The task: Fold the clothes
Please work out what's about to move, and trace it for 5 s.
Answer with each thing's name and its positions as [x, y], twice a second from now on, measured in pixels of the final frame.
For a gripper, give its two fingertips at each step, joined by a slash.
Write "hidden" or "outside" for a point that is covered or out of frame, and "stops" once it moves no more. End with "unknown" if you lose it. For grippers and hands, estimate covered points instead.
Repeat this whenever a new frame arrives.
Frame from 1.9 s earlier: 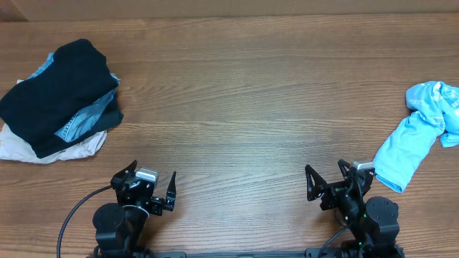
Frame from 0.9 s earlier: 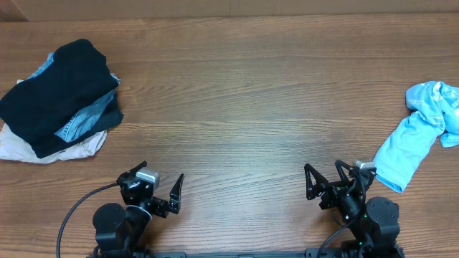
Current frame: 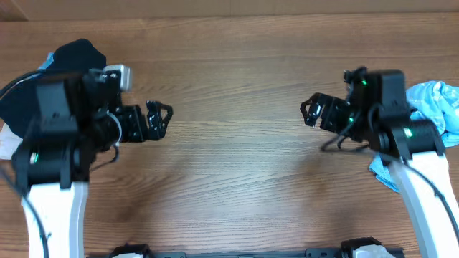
light blue t-shirt: [420, 133] [420, 133] [420, 133] [405, 126] [353, 120] [321, 114] [319, 111] [319, 111] [315, 112] [344, 94] [377, 75]
robot's left gripper: [133, 112]/[170, 110] [166, 123]/[199, 126] [167, 120]/[202, 124] [162, 119]/[198, 123] [147, 85]/[188, 92] [132, 88]/[176, 93] [161, 100]/[198, 103] [184, 111]/[220, 122] [184, 111]/[220, 122] [177, 81]/[217, 95] [150, 73]/[196, 88]
robot's right gripper: [302, 108]/[335, 117] [407, 114]/[423, 139] [408, 128]/[418, 144] [398, 144]/[398, 144] [279, 125]/[280, 125] [256, 126]/[261, 126] [300, 106]/[324, 118] [373, 117]/[387, 137] [377, 115]/[378, 116] [395, 36]/[397, 36] [458, 6]/outside

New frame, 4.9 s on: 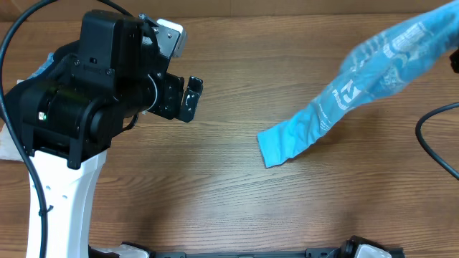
light blue t-shirt: [377, 75] [377, 72] [407, 83] [331, 100] [290, 102] [276, 105] [275, 104] [273, 102] [274, 104] stops
robot's left gripper: [153, 73]/[199, 89] [134, 62]/[185, 77] [130, 63]/[182, 79] [130, 63]/[181, 78] [124, 69]/[176, 85] [144, 75]/[190, 90] [144, 75]/[190, 90] [156, 76]/[199, 91] [238, 92]/[265, 107] [257, 113]/[275, 118] [254, 112]/[268, 115]
robot's right gripper: outside [338, 16]/[340, 16] outside [304, 29]/[306, 29] [246, 75]/[273, 74] [262, 112]/[283, 113] [269, 117]/[270, 117] [270, 98]/[274, 98] [316, 97]/[335, 106] [325, 103]/[344, 113] [325, 103]/[343, 113]

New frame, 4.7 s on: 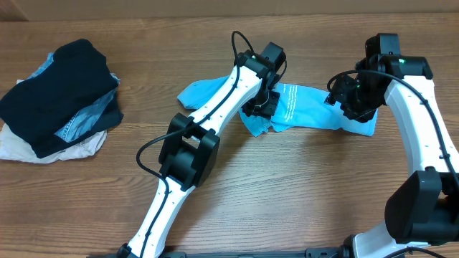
light blue t-shirt: [276, 105] [276, 105] [276, 105] [276, 105] [273, 104] [270, 102] [262, 99] [213, 103] [181, 108] [179, 110] [222, 111]
robot's left gripper: [256, 113]/[268, 115] [254, 107]/[270, 111] [255, 100]/[278, 103] [255, 100]/[266, 102] [256, 92]/[267, 93] [243, 86]/[243, 86] [180, 47]/[180, 47] [131, 39]/[131, 39] [116, 38]/[116, 38] [116, 42]/[116, 42] [82, 65]/[82, 65]
robot's right gripper: [325, 103]/[343, 113] [325, 103]/[343, 113] [325, 103]/[343, 114] [326, 103]/[345, 114] [326, 103]/[345, 114] [328, 103]/[345, 113] [332, 110]/[350, 123] [323, 115]/[341, 129] [292, 123]/[310, 133] [291, 134]/[292, 135] [371, 131]/[372, 132]

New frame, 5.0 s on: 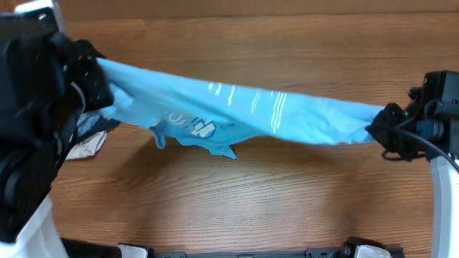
light blue t-shirt: [222, 111] [214, 120] [208, 128] [204, 123] [190, 118] [185, 113] [181, 109] [194, 102] [201, 95] [202, 103] [204, 112]
robot's left gripper: [82, 65]/[82, 65] [105, 41]/[106, 41] [137, 40]/[137, 40] [131, 31]/[131, 31] [113, 32]/[113, 32] [114, 28]/[114, 28] [116, 16]/[116, 16] [114, 17]/[114, 17] [112, 15]/[112, 15] [70, 37]/[70, 37] [140, 25]/[141, 25]
robot's right gripper: [371, 131]/[372, 132] [357, 116]/[373, 131] [291, 124]/[312, 136] [217, 127]/[235, 132] [223, 125]/[245, 130] [220, 137]/[242, 139] [239, 129]/[248, 130] [281, 110]/[281, 110] [324, 107]/[325, 107] [327, 124]/[327, 124] [305, 125]/[313, 128]

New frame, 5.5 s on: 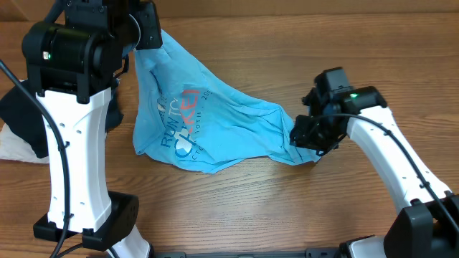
light blue t-shirt: [206, 120] [206, 120] [206, 120] [207, 119] [214, 109] [224, 109] [209, 148] [227, 143] [238, 142] [244, 144] [250, 146]
robot's left gripper: [140, 22]/[140, 22] [140, 21]/[141, 21] [140, 21]/[141, 21] [140, 21]/[141, 21] [136, 19]/[136, 19] [64, 35]/[64, 35] outside [59, 39]/[59, 39] outside outside [142, 7]/[149, 7]
robot's right gripper: [290, 144]/[300, 145] [287, 144]/[299, 144] [287, 154]/[299, 154] [283, 157]/[296, 157] [311, 133]/[311, 133] [435, 80]/[435, 80] outside [424, 65]/[424, 65] outside outside [371, 36]/[377, 39]

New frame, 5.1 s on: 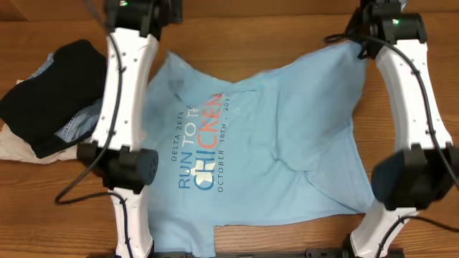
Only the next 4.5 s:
robot's left gripper: [143, 5]/[170, 5] [138, 38]/[156, 40] [187, 94]/[204, 99] [189, 97]/[205, 102] [189, 98]/[205, 103] [186, 100]/[201, 104] [157, 67]/[176, 69] [185, 103]/[197, 105] [199, 109]/[206, 110] [202, 85]/[207, 85]
robot's right gripper: [359, 31]/[386, 41] [363, 61]/[381, 72] [331, 77]/[351, 87] [331, 88]/[346, 95] [335, 125]/[338, 127] [371, 117]/[379, 123] [357, 117]/[369, 128] [322, 99]/[326, 101] [306, 103]/[307, 103] [305, 94]/[306, 94]

